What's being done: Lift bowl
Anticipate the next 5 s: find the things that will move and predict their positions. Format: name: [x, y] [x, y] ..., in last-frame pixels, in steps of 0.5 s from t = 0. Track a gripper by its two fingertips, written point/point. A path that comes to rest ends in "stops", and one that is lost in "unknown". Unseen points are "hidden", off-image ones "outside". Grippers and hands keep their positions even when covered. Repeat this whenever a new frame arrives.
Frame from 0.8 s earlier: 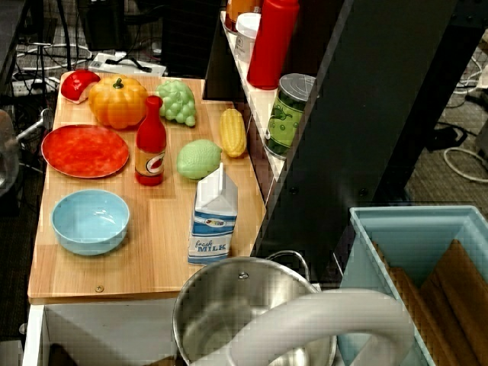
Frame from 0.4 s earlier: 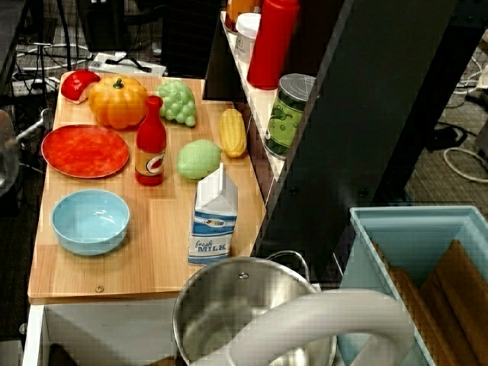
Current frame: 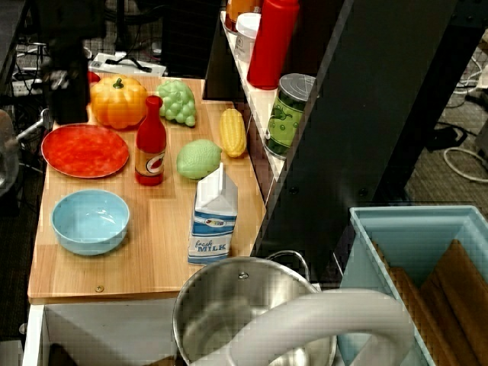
light blue bowl: [91, 222] [91, 222] [91, 222] [91, 222] [91, 222] [91, 222] [91, 222] [91, 222] [91, 222] [87, 216] [82, 206]
black robot gripper: [72, 123]/[75, 102] [80, 142]/[82, 119] [87, 151]/[88, 128] [94, 152]/[94, 130] [101, 162]/[100, 139] [103, 178]/[103, 153] [105, 195]/[106, 168] [106, 194]/[107, 167] [91, 199]/[94, 172] [78, 201]/[81, 178] [79, 193]/[81, 178]

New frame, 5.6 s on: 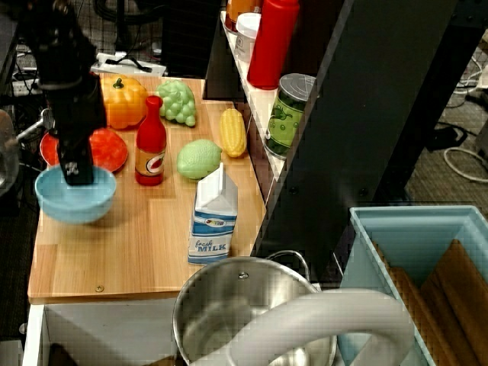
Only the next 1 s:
light blue bowl: [75, 194] [85, 127] [94, 59]
black robot gripper: [80, 183]/[81, 177] [88, 117]/[89, 112] [97, 51]/[97, 47]

